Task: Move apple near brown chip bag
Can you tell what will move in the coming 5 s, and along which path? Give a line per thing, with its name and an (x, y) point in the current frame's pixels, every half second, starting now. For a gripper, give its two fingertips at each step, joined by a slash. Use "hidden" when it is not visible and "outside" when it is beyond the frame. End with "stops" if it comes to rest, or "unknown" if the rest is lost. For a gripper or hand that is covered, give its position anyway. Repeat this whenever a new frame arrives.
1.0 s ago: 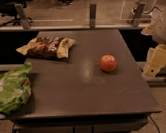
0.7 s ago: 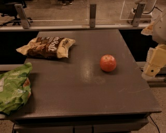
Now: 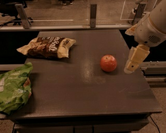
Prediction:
red apple: (108, 63) (108, 63) (108, 63) (108, 63) (108, 63) (108, 63) (109, 62) (106, 51) (90, 36) (87, 39) (83, 44)
robot gripper: (127, 71)/(126, 33) (117, 72)/(118, 37) (110, 74)/(111, 42) (108, 75)/(110, 44) (107, 76)/(110, 45) (106, 71)/(108, 53) (106, 69)/(108, 54) (103, 57)/(105, 43) (87, 42)/(90, 27) (85, 45)/(87, 30) (81, 49)/(83, 35)

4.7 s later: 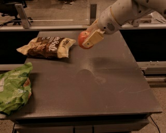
red apple: (86, 40) (81, 45) (76, 51) (77, 52) (78, 52) (77, 53) (74, 55) stops
robot gripper: (84, 46)/(87, 31) (79, 51)/(81, 37) (75, 56)/(75, 43) (75, 57)/(76, 43) (77, 57)/(78, 44) (75, 58)/(76, 45) (73, 60)/(74, 46) (74, 63)/(75, 43) (75, 66)/(77, 39) (77, 65)/(80, 39) (84, 63)/(87, 36)

